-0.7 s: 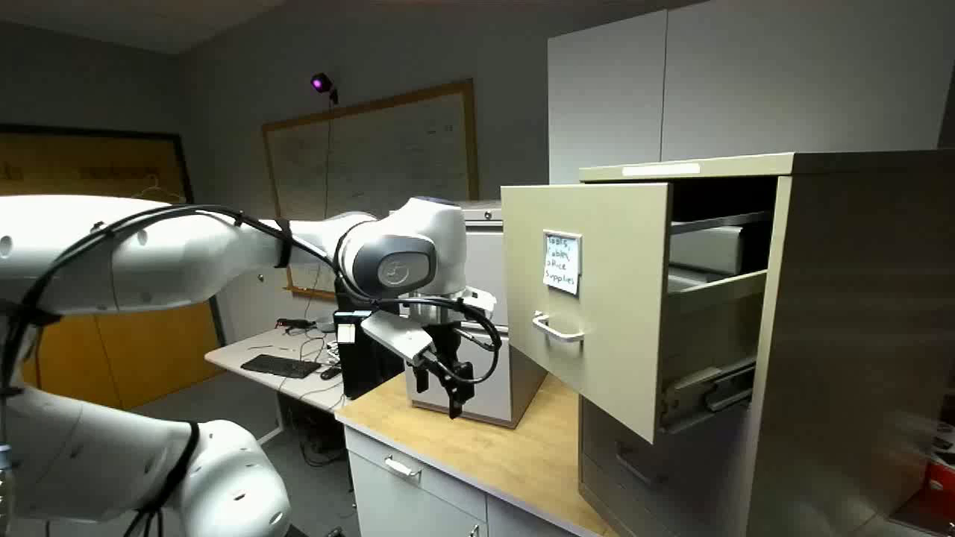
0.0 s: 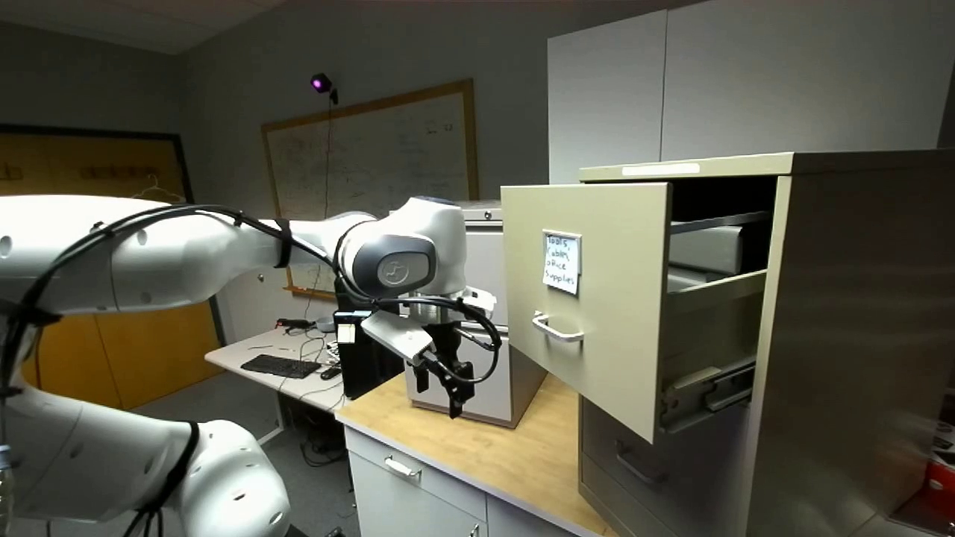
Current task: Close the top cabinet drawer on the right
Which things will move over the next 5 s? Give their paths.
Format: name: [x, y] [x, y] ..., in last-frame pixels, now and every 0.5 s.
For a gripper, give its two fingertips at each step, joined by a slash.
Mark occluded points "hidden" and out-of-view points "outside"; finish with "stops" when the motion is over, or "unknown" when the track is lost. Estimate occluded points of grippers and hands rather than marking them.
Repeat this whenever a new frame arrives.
beige labeled cabinet drawer: [624, 295] [624, 295] [624, 295] [624, 295] [624, 295] [624, 295] [625, 295] [632, 293] [646, 289] [660, 284] [670, 281]
gripper: [455, 416]/[424, 392] [462, 410]/[437, 385] [481, 382]/[469, 360] [491, 335]/[490, 329] [520, 288]/[520, 287] [550, 262]/[550, 262] [562, 245]/[562, 244] [575, 242]/[575, 242] [605, 238]/[604, 237] [626, 234]/[626, 233] [638, 232]/[638, 232]

